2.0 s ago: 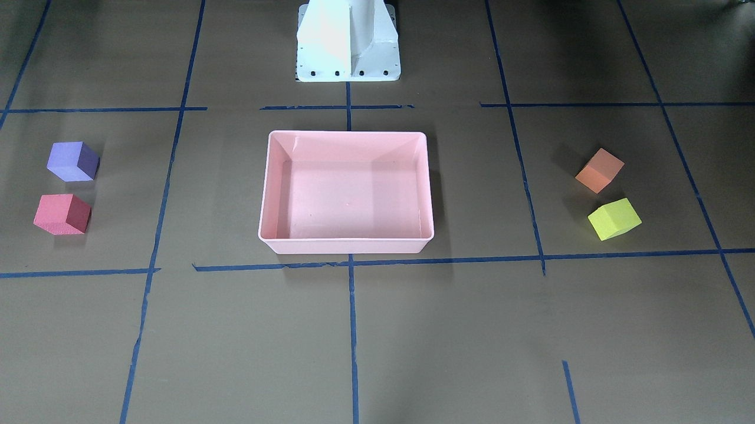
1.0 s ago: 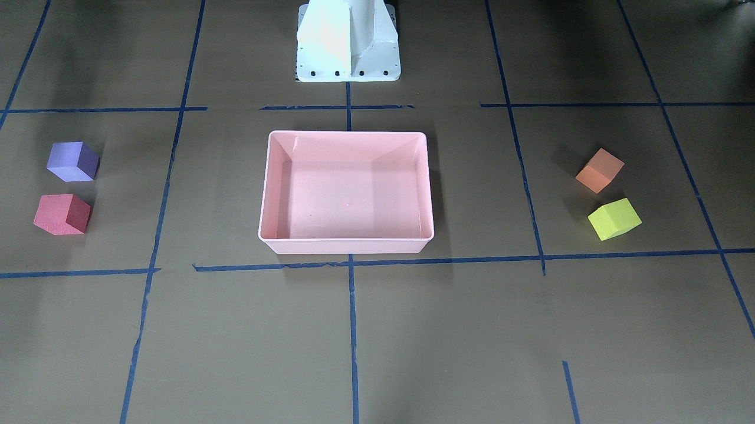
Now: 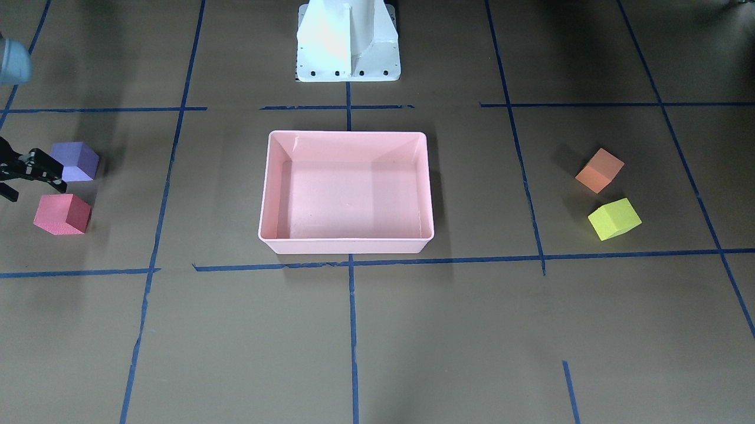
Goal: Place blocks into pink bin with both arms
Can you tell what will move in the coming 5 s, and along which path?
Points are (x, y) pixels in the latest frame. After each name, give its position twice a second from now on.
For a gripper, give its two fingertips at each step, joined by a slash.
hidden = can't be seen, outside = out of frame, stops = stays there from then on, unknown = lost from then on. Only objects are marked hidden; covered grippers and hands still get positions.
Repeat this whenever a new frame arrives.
red block: (63, 214) (63, 214) (69, 216) (119, 220) (192, 225) (257, 209) (321, 193) stops
robot's left gripper: outside/(754, 76) outside/(754, 75) outside/(754, 75) outside/(754, 75) outside/(754, 76) outside outside/(737, 109) (734, 165)/(691, 158) (692, 202)/(654, 204) (648, 219)/(612, 224) (630, 220)/(594, 225)
robot's right gripper: (67, 191)/(22, 199) (79, 201)/(35, 209) (93, 210)/(51, 218) (111, 217)/(82, 224) (212, 223)/(183, 226) (324, 186)/(295, 185) (360, 165)/(316, 162) (309, 187)/(260, 188) (205, 216)/(149, 224) (149, 207)/(91, 219) (144, 206)/(86, 218)

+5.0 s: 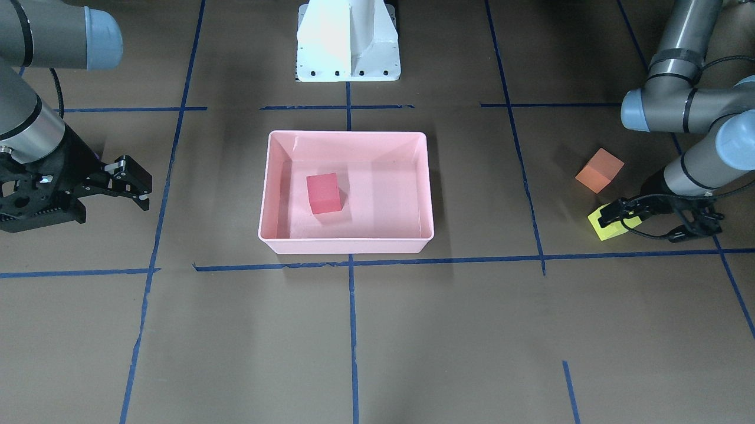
purple block: hidden (73, 161) (73, 161) (73, 161) (73, 161) (73, 162) (72, 162) (71, 162) (89, 168) (118, 176) (193, 165)
yellow block: (615, 219) (588, 214) (547, 206) (507, 198) (416, 198) (379, 203) (375, 210) (370, 217) stops
robot's left gripper: (629, 220)/(593, 225) (621, 223)/(597, 226) (601, 222)/(575, 222) (520, 202)/(490, 203) (410, 179)/(379, 180) (405, 172)/(360, 174) (406, 172)/(360, 173) (406, 172)/(361, 173) (408, 172)/(363, 173) (436, 173)/(391, 169) (514, 189)/(469, 177)
robot's right gripper: (144, 206)/(86, 218) (139, 206)/(80, 217) (115, 185)/(59, 198) (83, 154)/(29, 168) (57, 138)/(6, 150) (61, 147)/(15, 155) (83, 153)/(40, 159) (87, 158)/(45, 162) (94, 162)/(64, 166) (136, 173)/(108, 177) (221, 182)/(190, 183)

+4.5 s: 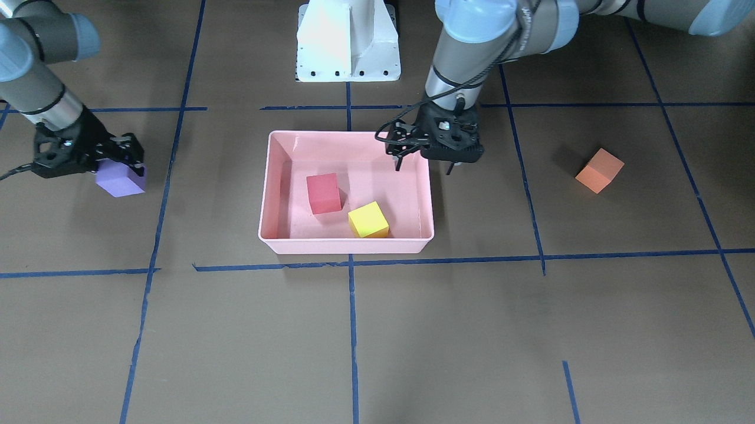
purple block: (120, 177) (199, 164) (277, 152) (335, 147) (347, 158) (358, 169) stops
robot's left gripper: (441, 174)/(396, 170) (521, 190)/(476, 177) (611, 192)/(567, 175) (634, 184)/(593, 166) (635, 181)/(596, 163) (614, 177)/(579, 157) (606, 172)/(572, 151) (618, 168)/(583, 147) (621, 171)/(585, 152) (606, 173)/(572, 153) (594, 174)/(572, 161)
robot's right gripper: (142, 174)/(114, 179) (228, 180)/(197, 181) (322, 147)/(292, 145) (378, 143)/(342, 138) (382, 140)/(339, 134) (372, 142)/(331, 136) (369, 143)/(327, 137) (367, 143)/(326, 136) (360, 142)/(319, 135) (354, 140)/(313, 133) (354, 135)/(313, 130)

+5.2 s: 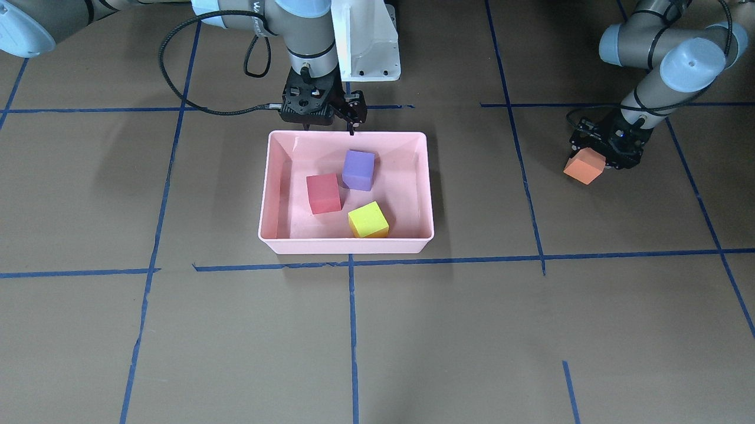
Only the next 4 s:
orange block: (585, 165) (525, 167) (464, 170) (404, 172) stops
robot's left gripper: (592, 171)/(571, 158) (578, 165)/(553, 154) (500, 149)/(471, 143) (427, 136)/(391, 131) (464, 150)/(418, 141) (596, 185)/(546, 166) outside/(719, 145) outside outside
robot's right gripper: (350, 133)/(309, 129) (316, 141)/(271, 141) (236, 158)/(186, 164) (146, 164)/(92, 176) (71, 154)/(15, 170) outside outside outside outside

